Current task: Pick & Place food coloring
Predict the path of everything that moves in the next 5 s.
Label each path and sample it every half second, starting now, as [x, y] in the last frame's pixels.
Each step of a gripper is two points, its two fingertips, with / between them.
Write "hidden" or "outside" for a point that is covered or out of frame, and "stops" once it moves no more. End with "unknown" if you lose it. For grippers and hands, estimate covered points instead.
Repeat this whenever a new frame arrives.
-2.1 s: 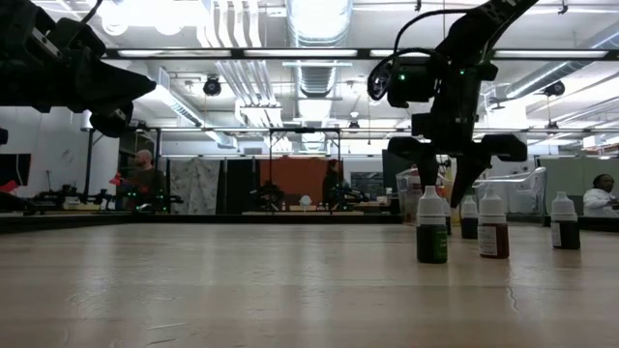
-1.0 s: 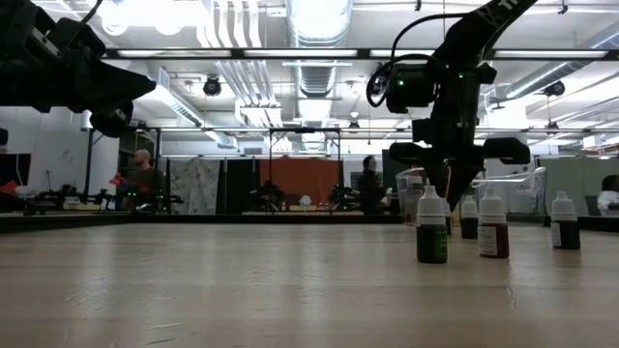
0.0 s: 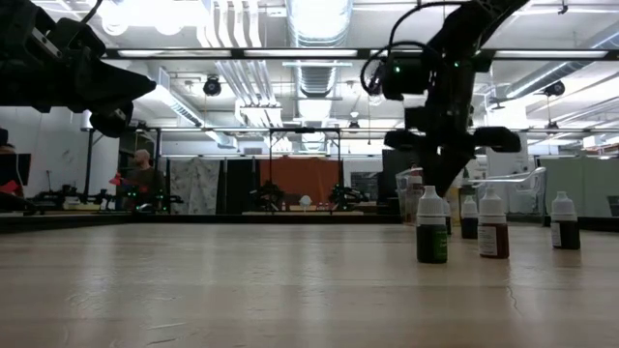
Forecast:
dark green food coloring bottle: hidden hidden [410, 157] [417, 155] [430, 153] [447, 164] [445, 167] [447, 166] [449, 165] [454, 164] [465, 165]
right gripper: [429, 198]/[439, 199] [419, 177]/[429, 179] [409, 156]/[418, 158] [412, 146]/[420, 148] [425, 146]/[432, 147] [441, 159]/[449, 160] [439, 161]/[447, 163] [440, 161]/[448, 162] [443, 159]/[452, 159] [447, 159]/[457, 157] [458, 161]/[470, 157]

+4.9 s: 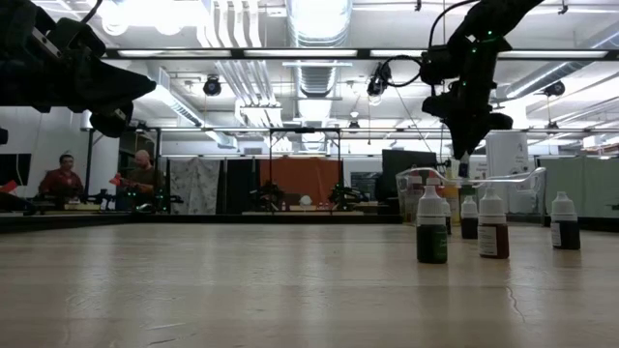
dark green food coloring bottle: [464, 164] [470, 173] [471, 182] [469, 193] [472, 203] [473, 207] hidden hidden hidden hidden hidden
right gripper: [458, 159]/[469, 156] [463, 170]/[475, 166] [464, 180]/[476, 176] [463, 190]/[475, 186] [466, 199]/[477, 195] [466, 204]/[478, 200] [466, 206]/[478, 202] [464, 206]/[479, 202] [461, 197]/[474, 193] [447, 163]/[458, 164] [440, 147]/[450, 150]

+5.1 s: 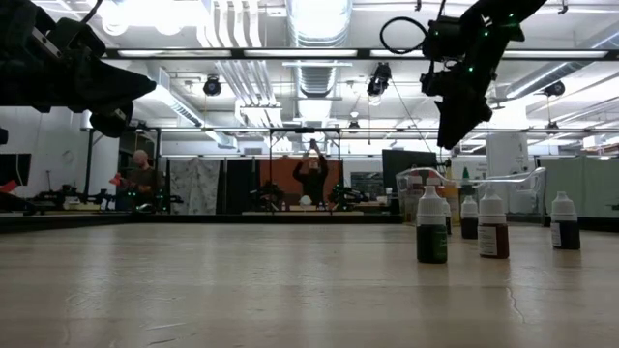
right gripper: [439, 146]/[449, 149] [442, 133]/[448, 135] [449, 130]/[453, 131] [451, 151]/[456, 152] [461, 175]/[468, 174] [463, 193]/[472, 194] [465, 206]/[476, 208] [466, 212]/[478, 214] [467, 214]/[478, 216] [462, 203]/[470, 203] [442, 162]/[449, 159]

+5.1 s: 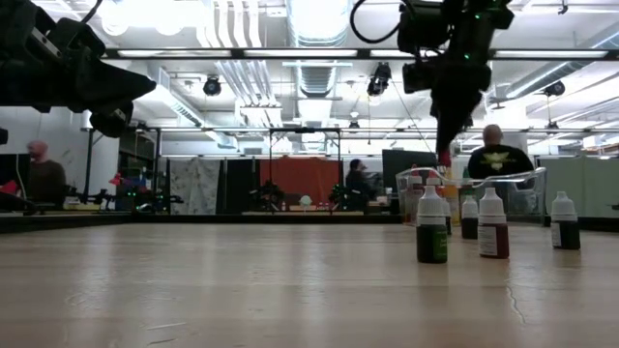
red food coloring bottle: [444, 152] [433, 133] [442, 144] [449, 158] [442, 173] [448, 177] [452, 181] [455, 184] [455, 190] [455, 196] [457, 201]
right gripper: [437, 153]/[445, 149] [427, 134]/[435, 130] [436, 145]/[446, 141] [443, 159]/[455, 155] [435, 172]/[448, 168] [442, 175]/[454, 172] [447, 179]/[459, 175] [450, 182]/[462, 179] [450, 188]/[462, 184] [449, 194]/[461, 190] [450, 199]/[462, 195]

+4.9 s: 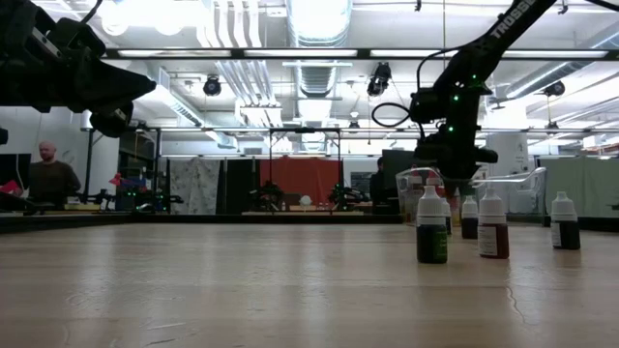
red food coloring bottle: [457, 200] [457, 205] [458, 209] stops
right gripper: [450, 198]/[462, 194] [451, 202]/[463, 198] [452, 205]/[464, 201] [453, 208]/[464, 204] [453, 209]/[465, 205] [453, 210]/[465, 205] [452, 210]/[467, 205] [452, 210]/[467, 205] [451, 200]/[465, 198] [447, 179]/[458, 180] [437, 139]/[445, 145]

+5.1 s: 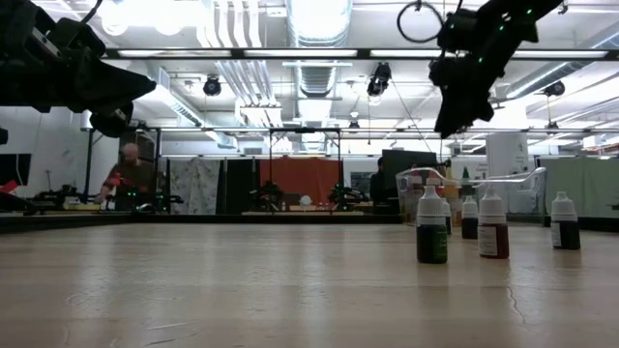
right gripper: [435, 131]/[443, 138] [429, 96]/[432, 108] [428, 73]/[432, 77] [417, 90]/[430, 88] [413, 99]/[426, 104] [420, 103]/[429, 115] [440, 131]/[445, 134] [435, 147]/[453, 144] [432, 166]/[450, 167] [436, 187]/[456, 189] [436, 205]/[453, 209]

